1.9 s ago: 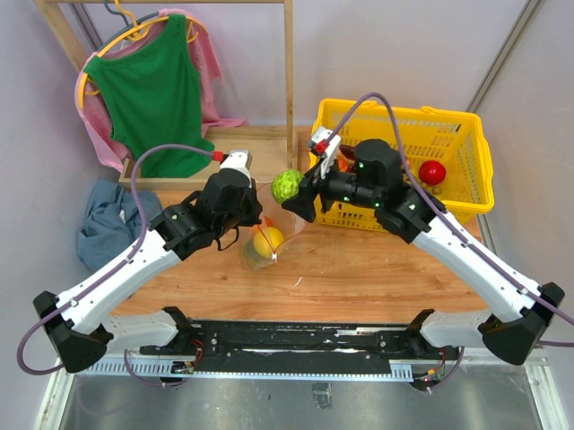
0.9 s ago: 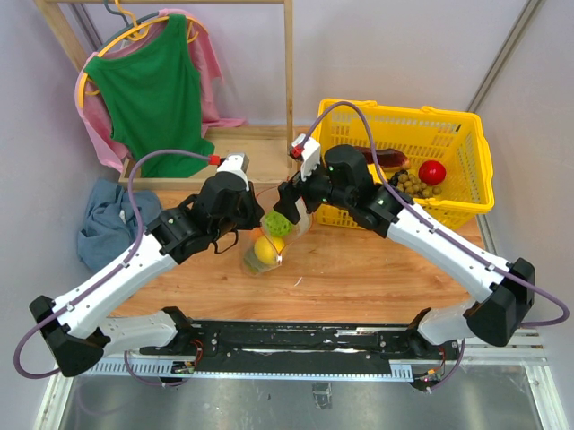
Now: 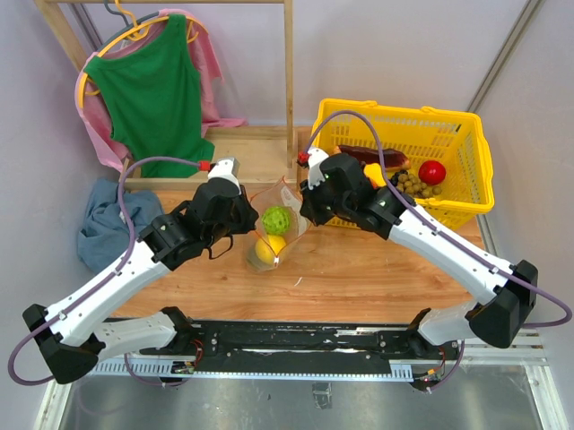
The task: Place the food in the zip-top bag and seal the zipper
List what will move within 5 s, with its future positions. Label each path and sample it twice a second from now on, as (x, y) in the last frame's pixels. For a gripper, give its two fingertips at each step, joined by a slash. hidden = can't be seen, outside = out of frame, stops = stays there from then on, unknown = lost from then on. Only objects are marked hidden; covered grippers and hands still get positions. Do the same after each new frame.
clear zip-top bag: (277, 226) (275, 222) (273, 227) (271, 229) (271, 228) (269, 226) (266, 224) (264, 222) stops
bumpy green fruit: (276, 220) (265, 213) (258, 216) (255, 217) (254, 217) (254, 214) stops
yellow lemon: (270, 249) (270, 252) (271, 252) (272, 253) (270, 257) (266, 256) (261, 254) stops
orange: (269, 236) (268, 232) (265, 239) (263, 242) (260, 243) (258, 240) (255, 237) stops
dark green avocado: (262, 256) hidden hidden (263, 265) (262, 265) (258, 262) (254, 259) (251, 256) stops
robot's left gripper: (257, 213)/(257, 213) (251, 218)/(251, 218) (251, 221)/(252, 221) (251, 228)/(251, 228) (246, 222)/(246, 222) (246, 212)/(246, 212) stops
robot's right gripper: (301, 212)/(302, 211) (298, 203)/(299, 202) (296, 204)/(297, 203) (291, 210)/(294, 208) (297, 199)/(302, 195) (304, 186)/(322, 172) (357, 176)/(380, 168) (356, 197)/(377, 192) (347, 203)/(368, 200) (349, 182)/(375, 178) (346, 200)/(371, 196)

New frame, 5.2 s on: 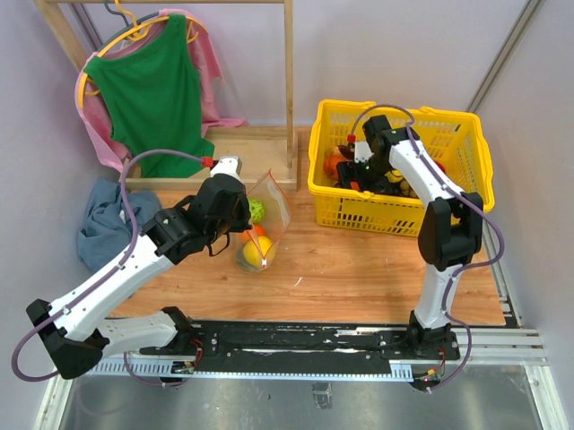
dark red apple: hidden hidden (366, 176) (368, 169) (335, 179) (294, 197) (278, 202) (270, 215) (267, 222) stops
robot's right gripper: (342, 206)/(368, 204) (346, 213)/(361, 212) (353, 191)/(371, 188) (364, 177)/(385, 171) (342, 184)/(362, 174) (293, 209)/(309, 194) (275, 207)/(293, 196) (264, 209)/(289, 196) (274, 206)/(300, 189) (320, 179)/(349, 166) (331, 184)/(359, 181)

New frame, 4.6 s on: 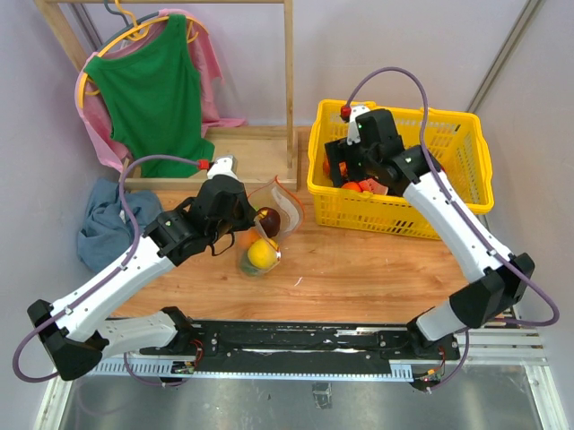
clear zip-top bag: (269, 227) (269, 227) (270, 227) (270, 227) (268, 227) (268, 227) (268, 227) (269, 228) (270, 230) (267, 235) (264, 240)
orange-yellow bell pepper: hidden hidden hidden hidden hidden (349, 184) (356, 176) (335, 176) (288, 196) (282, 215) (276, 235)
yellow lemon: (263, 254) (262, 254) (262, 255) (262, 255) (262, 254) (262, 254) (262, 255) (262, 255) (263, 256) (261, 260) (257, 264)
dark green avocado: (252, 262) (252, 262) (253, 262) (253, 262) (252, 262) (252, 262) (252, 262) (252, 263) (252, 263) (246, 265) (239, 267)
robot's right gripper: (332, 175)/(361, 166) (326, 192)/(354, 190) (320, 205)/(347, 207) (321, 208)/(347, 212) (326, 209)/(347, 211) (335, 185)/(358, 185) (351, 169)/(377, 167) (317, 184)/(340, 175) (275, 206)/(295, 192) (266, 216)/(288, 200) (271, 218)/(293, 202)

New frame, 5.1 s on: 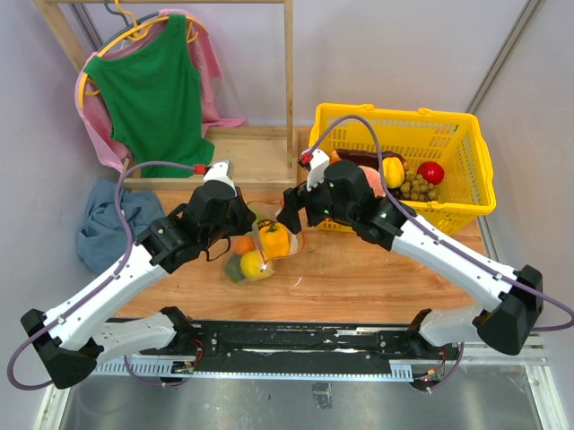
clear zip-top bag: (263, 242) (264, 241) (268, 237) (270, 234) (271, 232) (269, 234) (261, 241) (255, 244) (259, 238) stops
orange-yellow bell pepper: (274, 240) (274, 240) (273, 239) (271, 239) (265, 237) (257, 239) (246, 244) (243, 242) (250, 237) (253, 236) (255, 236)
yellow lemon: (257, 265) (257, 265) (260, 265) (264, 264) (271, 262) (269, 263) (252, 270) (240, 268) (248, 263) stops
dark green avocado: (238, 268) (240, 268) (247, 269) (253, 269) (262, 267) (260, 269) (239, 275) (227, 267) (235, 263) stops
robot's left gripper: (254, 214)/(254, 214) (252, 214)/(252, 214) (248, 215)/(249, 215) (249, 221)/(249, 221) (247, 224)/(248, 224) (239, 224)/(239, 224) (240, 221)/(240, 221) (243, 218)/(243, 218) (246, 213)/(246, 213) (249, 212)/(249, 212) (252, 212)/(252, 212)
robot's right gripper: (278, 217)/(300, 202) (290, 221)/(304, 213) (296, 234)/(297, 233) (286, 214)/(287, 213) (299, 207)/(299, 207) (305, 202)/(305, 202) (297, 204)/(305, 199) (338, 172)/(359, 165) (337, 190)/(361, 182) (327, 205)/(351, 197) (325, 216)/(347, 210)

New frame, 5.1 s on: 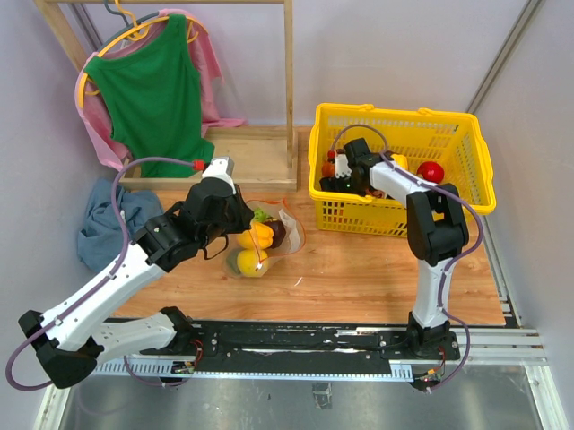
clear zip-top bag: (262, 237) (262, 237) (262, 237) (262, 237) (263, 239) (262, 242) (266, 241) (270, 241) (288, 240) (283, 240) (263, 246)
bumpy green fruit: (259, 220) (259, 220) (259, 220) (259, 220) (259, 221) (259, 222) (266, 223) (273, 224) (292, 223) (275, 225) (259, 227)
dark red apple: (272, 234) (272, 234) (272, 234) (272, 234) (272, 234) (274, 236) (277, 236) (280, 236) (297, 231) (286, 230) (272, 238)
orange-yellow bell pepper: (255, 236) (255, 236) (255, 236) (255, 236) (254, 236) (252, 236) (254, 236) (256, 237) (273, 241) (265, 243) (252, 240)
orange: hidden (349, 184) (346, 185) (322, 196) (286, 224) (278, 252) (279, 252) (281, 252) (301, 247) (296, 244) (274, 256)
yellow lemon: (252, 262) (252, 262) (252, 262) (252, 262) (252, 263) (250, 264) (254, 265) (258, 265) (292, 268) (283, 267) (250, 266)
dark green avocado: (239, 262) (239, 262) (239, 262) (239, 262) (238, 261) (235, 261) (240, 262) (245, 262) (282, 270) (269, 273) (236, 262)
robot's left gripper: (252, 212)/(252, 212) (252, 212)/(252, 212) (252, 212)/(253, 212) (252, 212)/(253, 212) (252, 213)/(252, 213) (252, 213)/(253, 213) (251, 212)/(252, 212) (254, 216)/(254, 216) (260, 222)/(261, 222) (265, 226)/(265, 226) (253, 218)/(253, 218)
robot's right gripper: (326, 215)/(346, 210) (334, 198)/(354, 193) (345, 182)/(369, 173) (308, 202)/(329, 184) (274, 230)/(290, 209) (270, 236)/(288, 211) (287, 231)/(298, 220) (293, 234)/(293, 233) (307, 210)/(307, 210) (301, 204)/(302, 203) (321, 184)/(335, 176)

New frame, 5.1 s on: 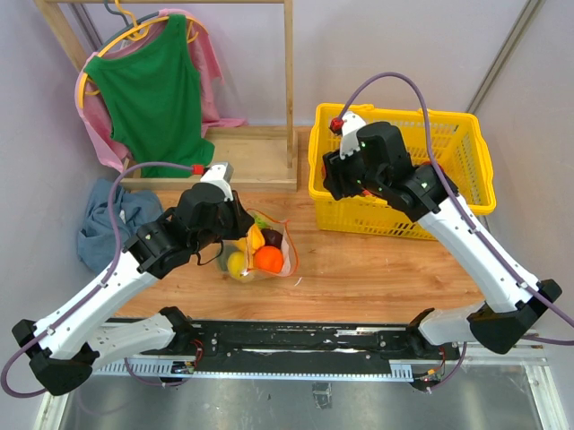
clear zip-top bag: (257, 247) (262, 245) (261, 242) (262, 239) (263, 239) (264, 239) (265, 240) (266, 241) stops
bumpy green fruit: (257, 228) (260, 227) (260, 224) (258, 220) (260, 221) (262, 221) (263, 221) stops
dark red apple: (270, 241) (274, 238) (273, 236) (272, 232) (274, 233) (275, 234) (276, 234) (279, 236) (280, 236) (281, 236) hidden
orange: (268, 260) (274, 257) (274, 254) (274, 249) (275, 250) (276, 251) (277, 251) (278, 254) (280, 254) (280, 254) (285, 253)
small orange pumpkin: (335, 170) (335, 170) (335, 170) (335, 170) (335, 170) (335, 170) (339, 160) (351, 153) (319, 167) (287, 223) (281, 225)
yellow lemon: (242, 266) (250, 267) (249, 264) (249, 261) (250, 261) (251, 261) (251, 261) (253, 261) (254, 261) (255, 262) (260, 264)
dark green avocado: (229, 259) (236, 261) (234, 259) (234, 257) (235, 256) (235, 256) (236, 256) (239, 256) (241, 256) (241, 256) (241, 262)
robot's left gripper: (253, 218)/(253, 218) (250, 217)/(250, 217) (250, 215)/(250, 215) (251, 209)/(251, 209) (254, 210)/(254, 210) (256, 210)/(256, 210) (256, 210)/(256, 210) (260, 211)/(261, 211) (262, 212)/(263, 212) (263, 212)/(263, 212) (266, 216)/(266, 216)
robot's right gripper: (324, 184)/(339, 176) (333, 184)/(351, 174) (350, 157)/(371, 150) (336, 155)/(354, 145) (327, 170)/(343, 159) (325, 179)/(335, 170) (329, 164)/(340, 154) (342, 159)/(356, 150) (319, 161)/(334, 150) (281, 221)/(292, 206) (271, 235)/(282, 219)

